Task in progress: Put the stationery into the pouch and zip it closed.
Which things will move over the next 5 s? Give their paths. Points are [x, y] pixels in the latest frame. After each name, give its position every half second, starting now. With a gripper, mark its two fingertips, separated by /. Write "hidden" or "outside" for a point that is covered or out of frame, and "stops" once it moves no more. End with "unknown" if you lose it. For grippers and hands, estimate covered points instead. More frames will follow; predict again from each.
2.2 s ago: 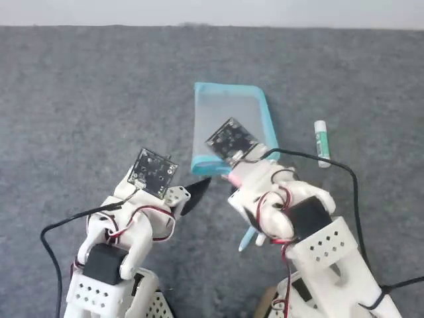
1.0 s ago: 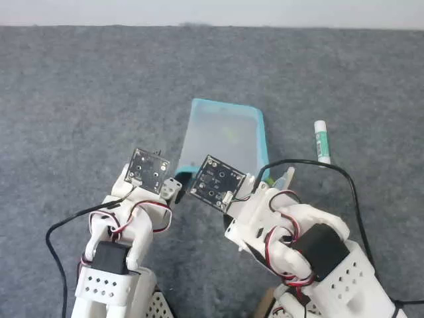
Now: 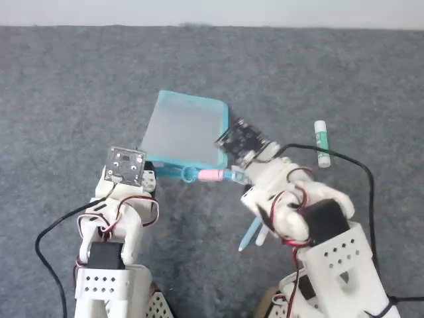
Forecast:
blue mesh zipper pouch: [186, 136] [180, 135] [173, 135] [168, 133] [164, 131] [175, 133] [173, 134] [168, 131] [166, 131] stops
left gripper: [137, 148]/[143, 152] [130, 150]/[136, 152] [123, 151]/[130, 153] [121, 151]/[128, 153] [120, 151]/[128, 153] [135, 152]/[169, 166] [147, 160]/[176, 179] [129, 164]/[157, 172] [142, 171]/[167, 181] [139, 168]/[166, 178] [122, 163]/[159, 168]
right gripper: [242, 181]/[250, 171] [230, 204]/[240, 185] [218, 227]/[231, 199] [177, 204]/[193, 176] [174, 197]/[187, 173] [206, 180]/[214, 168] [214, 174]/[221, 166] stops

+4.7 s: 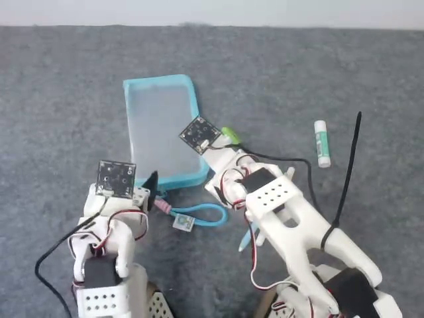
left gripper: [126, 164]/[157, 170] [120, 162]/[161, 166] [106, 159]/[156, 160] [77, 158]/[128, 151] [70, 160]/[121, 151] [69, 162]/[120, 153] [64, 167]/[115, 158] [56, 170]/[105, 158] [56, 170]/[106, 158] [55, 170]/[104, 157] [54, 169]/[103, 154]
right gripper: [215, 174]/[221, 166] [215, 174]/[221, 166] [215, 174]/[221, 166] [215, 174]/[221, 166] [205, 184]/[213, 173] [179, 202]/[190, 184] [153, 207]/[167, 184] [155, 207]/[171, 184] [163, 213]/[179, 190] [168, 215]/[181, 197] [173, 213]/[179, 203]

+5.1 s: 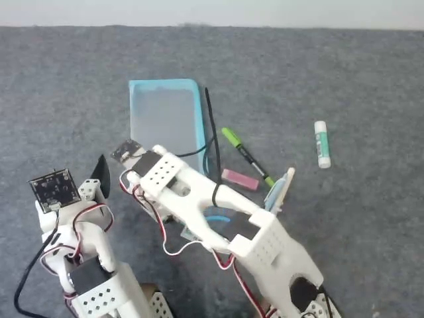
blue mesh zipper pouch: [167, 137] [177, 138] [194, 140] [201, 141] [202, 141] [202, 143] [197, 143] [194, 138] [192, 134] [188, 133] [190, 140]
left gripper: [54, 169]/[103, 154] [63, 168]/[112, 155] [92, 164]/[142, 162] [120, 159]/[168, 168] [128, 154]/[175, 168] [133, 155]/[179, 172] [133, 160]/[183, 176] [131, 162]/[181, 177] [128, 164]/[179, 178] [125, 162]/[176, 176] [125, 155]/[173, 172]
right gripper: [174, 212]/[179, 204] [188, 197]/[194, 191] [211, 183]/[217, 177] [225, 180]/[231, 174] [227, 179]/[233, 173] [225, 182]/[231, 176] [215, 185]/[221, 179] [207, 179]/[213, 173] [200, 173]/[206, 167] [193, 173]/[199, 167] [190, 186]/[195, 180]

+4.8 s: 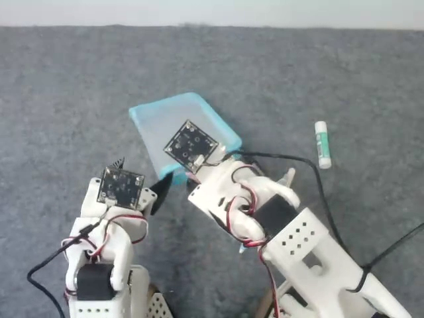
blue mesh zipper pouch: [184, 136] [199, 145] [184, 141] [166, 140] [166, 140] [166, 140] [166, 140] [165, 140] stops
left gripper: [124, 157]/[174, 172] [127, 153]/[171, 172] [131, 154]/[150, 167] [121, 154]/[129, 159] [121, 154]/[129, 159] [121, 154]/[129, 159] [121, 156]/[129, 160] [119, 156]/[127, 160] stops
right gripper: [189, 178]/[195, 172] [190, 198]/[195, 191] [191, 201]/[197, 195] [210, 187]/[216, 181] [227, 178]/[233, 172] [234, 178]/[240, 172] [234, 180]/[240, 174] [234, 181]/[241, 173] [234, 183]/[243, 173] [235, 184]/[244, 172] [282, 176]/[302, 164]

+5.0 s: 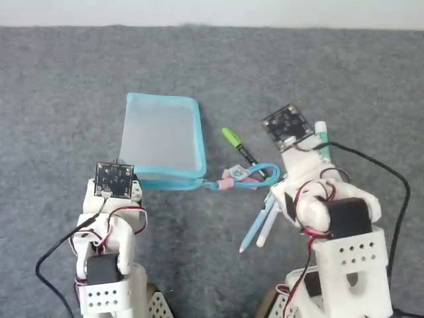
blue mesh zipper pouch: [162, 142] [162, 142] [162, 142] [162, 142] [163, 142] [170, 142] [188, 144] [191, 142] [184, 139] [189, 141] [176, 142]
green and white glue stick: [322, 144] hidden hidden hidden hidden [245, 180] [214, 191] hidden hidden [168, 117] [178, 108]
left gripper: [117, 158]/[125, 161] [117, 158]/[125, 161] [117, 158]/[125, 161] [118, 158]/[125, 161] [118, 159]/[125, 161] [126, 159]/[133, 162] [145, 158]/[151, 163] [151, 160]/[157, 164] [151, 160]/[158, 165] [145, 160]/[152, 165] [129, 157]/[136, 162]
right gripper: [282, 176]/[302, 164] [314, 156]/[338, 153] [314, 149]/[335, 149] [302, 153]/[319, 152] [272, 170]/[284, 165] [241, 184]/[250, 176] [211, 195]/[218, 186] [196, 171]/[204, 163] [185, 148]/[201, 136] [201, 139]/[220, 125] [259, 182]/[279, 174]

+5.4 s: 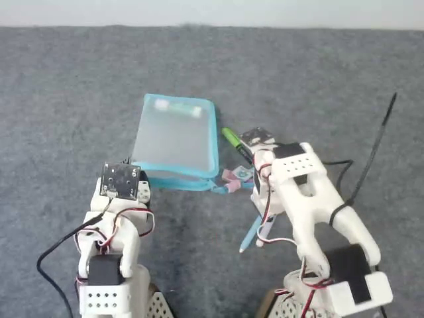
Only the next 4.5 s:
white pen: [276, 207] [277, 208] [277, 208] [282, 206] [286, 205] [288, 204] [297, 198] [245, 205] [209, 198] [195, 173]
right gripper: [264, 199]/[283, 193] [266, 198]/[284, 193] [271, 197]/[284, 194] [275, 199]/[288, 196] [278, 202]/[293, 199] [284, 203]/[291, 201] [293, 198]/[300, 195] [243, 207]/[249, 202] [207, 201]/[212, 195] [190, 174]/[196, 168]

